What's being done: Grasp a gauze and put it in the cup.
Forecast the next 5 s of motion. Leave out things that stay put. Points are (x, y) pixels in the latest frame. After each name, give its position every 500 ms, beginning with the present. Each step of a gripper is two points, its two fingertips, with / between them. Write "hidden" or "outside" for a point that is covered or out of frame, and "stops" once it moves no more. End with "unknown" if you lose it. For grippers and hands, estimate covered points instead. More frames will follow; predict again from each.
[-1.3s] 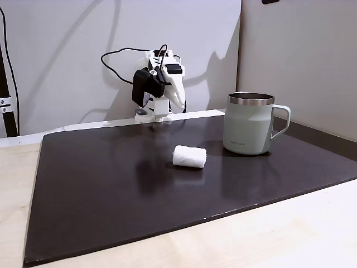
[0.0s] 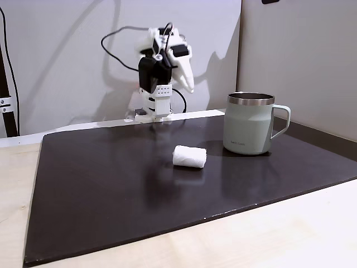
white gauze roll: (190, 157) (190, 157) (190, 157) (190, 156) (191, 156) (192, 154) (193, 141) (193, 93) (207, 68) (231, 71) (249, 74)
white robot gripper: (192, 92)/(189, 92) (188, 104)/(185, 103) (186, 118)/(182, 115) (186, 136)/(182, 131) (185, 154)/(182, 147) (185, 163)/(183, 156) (185, 149)/(183, 145) (185, 102)/(183, 99) (200, 77)/(198, 75) (227, 80)/(222, 78) (248, 82)/(242, 80)

